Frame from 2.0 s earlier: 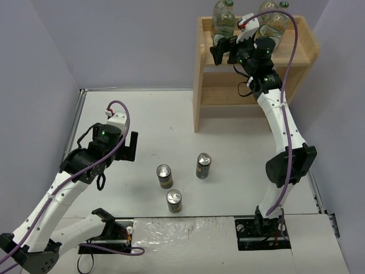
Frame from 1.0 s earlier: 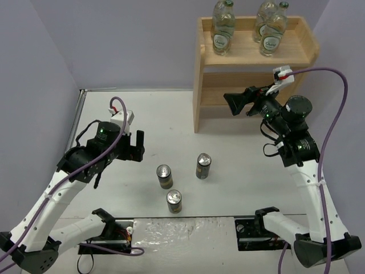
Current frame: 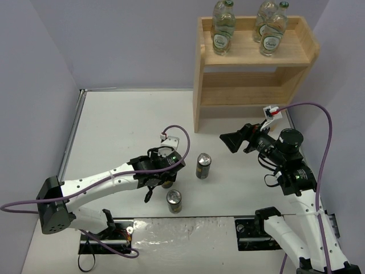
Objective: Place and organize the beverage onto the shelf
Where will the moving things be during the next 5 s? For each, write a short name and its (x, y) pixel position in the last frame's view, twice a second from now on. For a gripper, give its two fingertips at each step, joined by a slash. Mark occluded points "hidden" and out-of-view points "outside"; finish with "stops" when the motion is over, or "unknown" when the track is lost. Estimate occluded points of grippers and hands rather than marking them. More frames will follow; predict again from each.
black and yellow can: (166, 176) (161, 165) (159, 143) (161, 143) (163, 141) (200, 124) (252, 100) (266, 86) (268, 84) (271, 82) (271, 82)
left gripper: (158, 158)/(176, 163) (152, 144)/(173, 150) (147, 111)/(168, 114) (150, 110)/(172, 116) (137, 97)/(174, 108) (105, 88)/(150, 94) (100, 126)/(140, 134) (99, 128)/(139, 136) (99, 130)/(138, 138) stops
right gripper: (221, 136)/(246, 125) (191, 149)/(203, 138) (158, 158)/(172, 137) (155, 152)/(169, 137) (156, 150)/(172, 136) (191, 131)/(208, 123) (243, 103)/(261, 101) (256, 89)/(275, 88) (259, 87)/(277, 87) (262, 81)/(282, 82) (260, 80)/(298, 81)

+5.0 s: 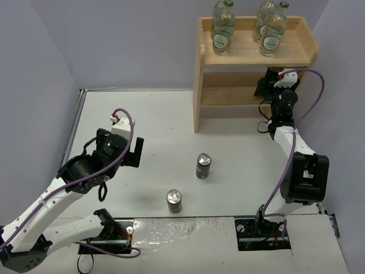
black and yellow can: (203, 166) (203, 166) (203, 166) (203, 166) (200, 165) (194, 155) (186, 143) (181, 138) (180, 140) (192, 130) (247, 97)
left gripper: (102, 130)/(140, 138) (103, 129)/(141, 138) (145, 113)/(180, 128) (185, 128)/(215, 146) (199, 140)/(220, 154) (195, 131)/(214, 141) (185, 114)/(205, 122) (180, 105)/(200, 113) (181, 106)/(201, 113) (128, 83)/(172, 93) (87, 118)/(130, 128)
right gripper: (260, 80)/(297, 81) (264, 83)/(305, 87) (268, 104)/(289, 103) (252, 119)/(272, 116) (239, 127)/(261, 122) (218, 137)/(232, 126) (189, 147)/(205, 130) (175, 151)/(191, 133) (174, 147)/(189, 135) (184, 137)/(201, 127) (236, 102)/(255, 100)

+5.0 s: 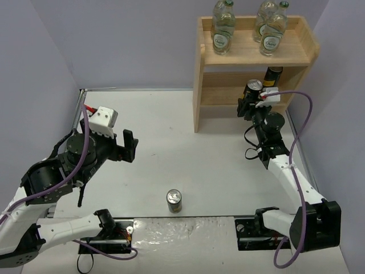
black and yellow can: (250, 95) (250, 90) (249, 84) stops
black and yellow can: (175, 201) (175, 201) (175, 201) (175, 201) (175, 201) (175, 201) (175, 201) (174, 201) (173, 201) (171, 198) (162, 168)
left gripper: (84, 120)/(128, 131) (93, 125)/(133, 138) (101, 130)/(139, 145) (102, 131)/(139, 146) (102, 131)/(140, 145) (123, 137)/(158, 153) (158, 148)/(188, 169) (169, 160)/(194, 180) (172, 172)/(192, 187) (174, 178)/(189, 189) (158, 138)/(176, 146)
right gripper: (240, 100)/(258, 98) (240, 93)/(258, 92) (240, 86)/(258, 86) (240, 83)/(260, 83) (238, 90)/(270, 89) (235, 104)/(268, 101) (229, 125)/(256, 118) (226, 132)/(251, 123) (223, 135)/(249, 126) (218, 140)/(243, 129) (189, 160)/(205, 143)

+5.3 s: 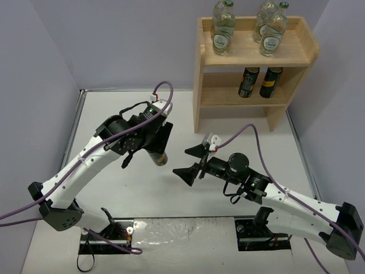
black and yellow can: (156, 152) (160, 150) (164, 150) (169, 150) (197, 134) (225, 106) (225, 90) (220, 85) stops
left gripper: (150, 116)/(169, 123) (159, 112)/(178, 121) (165, 112)/(184, 122) (154, 98)/(185, 112) (119, 100)/(161, 110) (93, 123)/(135, 130) (90, 140)/(130, 148) (84, 143)/(124, 150) (84, 142)/(124, 148) (86, 139)/(125, 144) (73, 136)/(112, 132)
right gripper: (173, 171)/(185, 151) (159, 165)/(175, 146) (158, 159)/(174, 146) (163, 157)/(178, 145) (190, 140)/(206, 132) (217, 111)/(234, 107) (218, 95)/(234, 91) (213, 90)/(230, 86) (213, 88)/(234, 85) (217, 96)/(251, 92) (246, 113)/(282, 112)

